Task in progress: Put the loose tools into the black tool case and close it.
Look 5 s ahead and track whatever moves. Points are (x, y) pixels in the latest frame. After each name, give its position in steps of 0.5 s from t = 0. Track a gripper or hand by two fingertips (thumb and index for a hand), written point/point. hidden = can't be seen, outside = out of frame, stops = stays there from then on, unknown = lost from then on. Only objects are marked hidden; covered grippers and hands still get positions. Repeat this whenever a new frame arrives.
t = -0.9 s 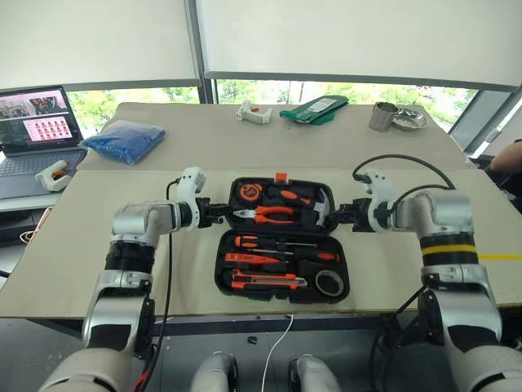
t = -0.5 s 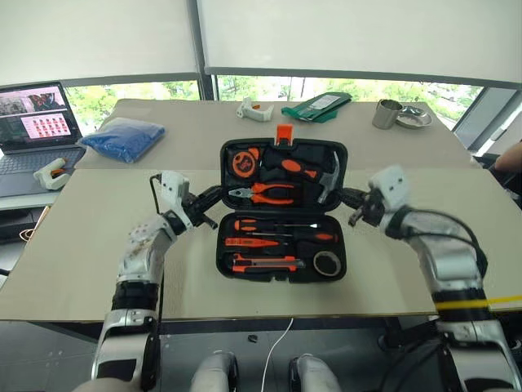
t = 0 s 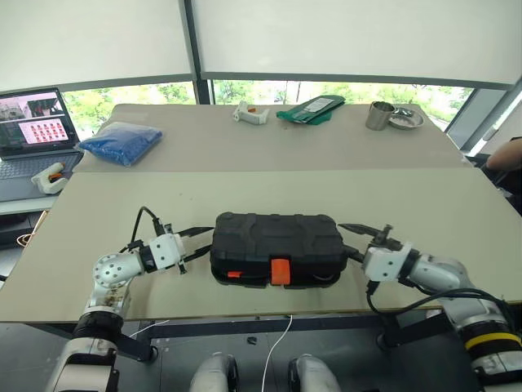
black tool case with orange latch: (278, 249) (281, 251) (281, 244) (281, 237) (284, 233) (282, 234) (282, 234) (281, 233) (280, 232) (279, 232) (268, 230)
left gripper: (214, 228)/(214, 245) (193, 224)/(198, 236) (201, 224)/(204, 232) (209, 224)/(210, 228) (242, 213)/(240, 215) (296, 221)/(294, 224) (297, 224)/(295, 226) (298, 222)/(296, 224) (299, 225)/(297, 226) (299, 225)/(296, 226) (290, 226)/(288, 228)
right gripper: (338, 225)/(340, 246) (363, 251)/(356, 265) (347, 250)/(343, 259) (330, 249)/(329, 253) (328, 252)/(328, 254) (314, 253)/(315, 254) (297, 269)/(298, 271) (297, 263)/(298, 266) (302, 260)/(303, 263) (307, 254)/(308, 256) (295, 252)/(296, 254)

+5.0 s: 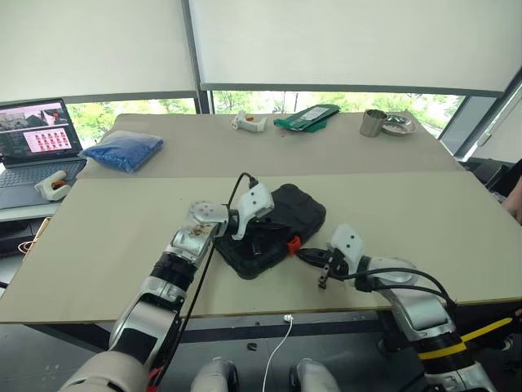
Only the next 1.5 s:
human hand on the left: (519, 223)/(514, 220) (511, 222)/(505, 220) (494, 200)/(494, 205) (487, 188)/(491, 195)
human hand on the right: outside (509, 310)/(514, 318) (502, 312)/(499, 327) (504, 316)/(500, 334)

